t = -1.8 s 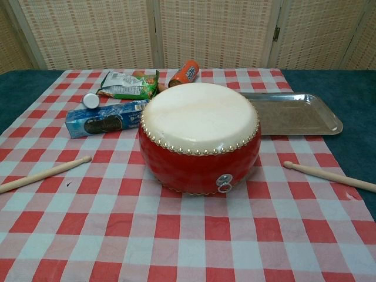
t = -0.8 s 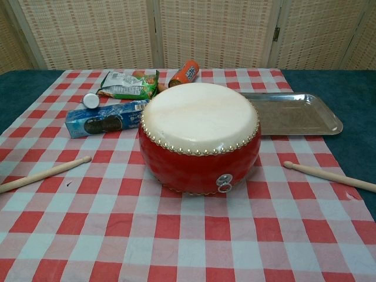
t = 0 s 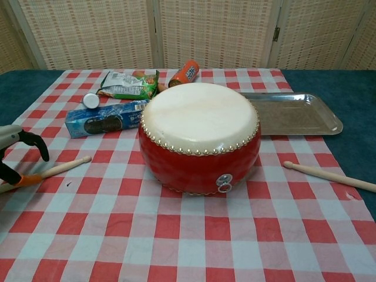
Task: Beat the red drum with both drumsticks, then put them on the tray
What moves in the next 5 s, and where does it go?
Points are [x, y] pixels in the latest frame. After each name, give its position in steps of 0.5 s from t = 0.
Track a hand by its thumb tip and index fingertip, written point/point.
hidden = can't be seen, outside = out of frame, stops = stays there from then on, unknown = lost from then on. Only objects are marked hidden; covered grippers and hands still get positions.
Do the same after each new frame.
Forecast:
wooden drumstick: [41, 176] [41, 175] [38, 163] [23, 141] [18, 132] [18, 138] [12, 171] [9, 190] [10, 194] [10, 199] [10, 200]
left robot hand: [41, 178]/[46, 159] [40, 180]/[43, 169] [37, 167]/[41, 156] [23, 143]/[30, 136] [6, 123]/[16, 117] [0, 120]/[12, 111] [0, 126]/[12, 114] [0, 131]/[11, 116] [0, 138]/[12, 129] [0, 146]/[13, 151] [0, 151]/[15, 174]

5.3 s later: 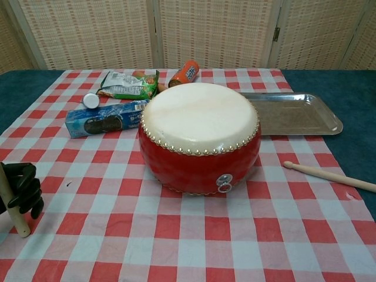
wooden drumstick: [10, 200] [9, 204] [7, 202] [6, 186] [3, 153] [7, 127] [14, 128] [13, 129] [13, 132] [11, 133] [9, 127]
wooden drumstick: [333, 177] [333, 177] [333, 177] [333, 177] [333, 177] [333, 177] [333, 177] [333, 177] [333, 177] [336, 170] [349, 138]
left robot hand: [0, 154]/[19, 187] [5, 154]/[18, 204] [43, 212]/[8, 212] [45, 198]/[3, 210] [33, 179]/[0, 188] [26, 167]/[0, 173] outside outside outside outside outside
right robot hand: outside outside outside outside outside outside outside [336, 177]/[328, 160] [322, 177]/[317, 167] [323, 172]/[319, 159] [343, 127]/[340, 113]

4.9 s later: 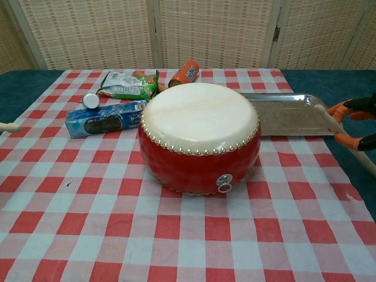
wooden drumstick: [9, 127] [8, 125] [9, 132] [8, 132] [8, 135] [9, 136] [8, 136] [7, 135] [6, 130] [8, 121] [22, 96]
wooden drumstick: [350, 143] [349, 119] [352, 124] [355, 145] [356, 149] [357, 168] [357, 157] [348, 138] [345, 131] [350, 112] [331, 75]
right robot hand: [336, 137]/[335, 122] [371, 85]/[363, 78] [364, 102]/[354, 95] [362, 105]/[345, 97] [354, 133]/[344, 122] [340, 162]/[346, 155] [318, 164]/[360, 163] [313, 149]/[353, 153] [313, 140]/[353, 142] [327, 126]/[363, 117] [314, 97]/[340, 82]

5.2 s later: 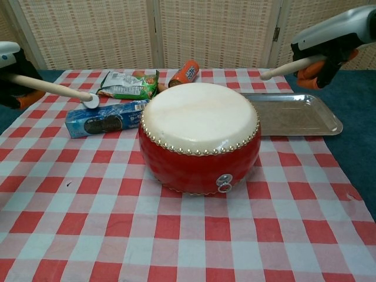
wooden drumstick: [29, 83] [67, 74] [105, 79] [119, 87] [119, 95] [115, 86] [122, 94] [123, 95] [117, 87] [82, 53] [45, 47]
wooden drumstick: [317, 59] [277, 62] [258, 59] [255, 58] [255, 60] [258, 67] [255, 59] [250, 55] [249, 53] [266, 56] [293, 63]
left robot hand: [43, 92]/[25, 92] [82, 86]/[63, 85] [114, 90]/[96, 88] [125, 98]/[108, 96] [123, 106]/[107, 104] [120, 98]/[104, 95] [125, 108]/[109, 105] [126, 109]/[110, 106] [122, 101]/[105, 98] [96, 66]/[77, 64] [65, 61]/[46, 60]
right robot hand: [299, 83]/[321, 66] [264, 85]/[279, 69] [250, 81]/[262, 66] [249, 79]/[260, 65] [249, 81]/[259, 66] [252, 88]/[262, 74] [249, 80]/[258, 66] [245, 75]/[254, 61] [244, 73]/[253, 59] [256, 76]/[266, 63] [273, 81]/[285, 70]

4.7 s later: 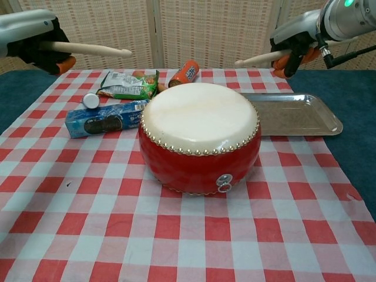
wooden drumstick: [55, 46] [37, 48] [34, 48] [35, 45] [52, 42] [91, 41] [122, 43] [141, 43] [145, 42] [146, 40] [147, 39]
wooden drumstick: [295, 52] [291, 74] [283, 100] [278, 119] [278, 125] stops
left robot hand: [74, 60]/[55, 59] [58, 61]/[38, 60] [55, 61]/[35, 61] [57, 58]/[37, 58] [72, 55]/[53, 54] [106, 55]/[89, 53] [133, 56]/[116, 55] [148, 56]/[132, 55] [151, 55]/[137, 55] [149, 56]/[137, 55] [147, 57]/[136, 56]
right robot hand: [274, 72]/[287, 61] [273, 89]/[282, 79] [273, 116]/[272, 108] [272, 114]/[257, 91] [261, 70]/[241, 45] [225, 40]/[206, 19] [191, 49]/[179, 32] [171, 59]/[167, 42] [165, 60]/[167, 44] [162, 55]/[167, 44] [163, 56]/[169, 43]

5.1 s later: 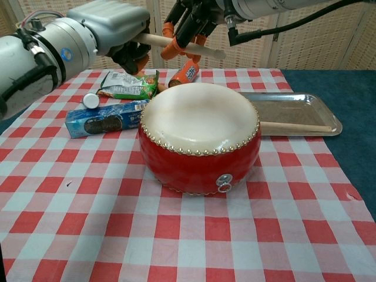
wooden drumstick: [147, 39] [151, 40] [156, 39] [158, 32] [172, 28] [195, 22] [253, 23] [295, 70] [303, 101] [290, 108] [284, 111]
left robot hand: [147, 57]/[136, 56] [146, 57]/[133, 57] [144, 56]/[129, 56] [138, 53]/[123, 52] [127, 53]/[113, 53] [108, 50]/[94, 50] [79, 43]/[63, 42] [49, 37]/[32, 36] [42, 37]/[25, 36] [40, 34]/[22, 33] [36, 45]/[40, 1]
right robot hand: [163, 56]/[169, 43] [165, 56]/[172, 42] [169, 51]/[177, 36] [176, 43]/[183, 31] [190, 39]/[198, 26] [210, 34]/[218, 21] [262, 35]/[270, 22] [301, 76]/[307, 67] [313, 103]/[316, 96] [313, 114]/[301, 94] [313, 103]/[295, 75]

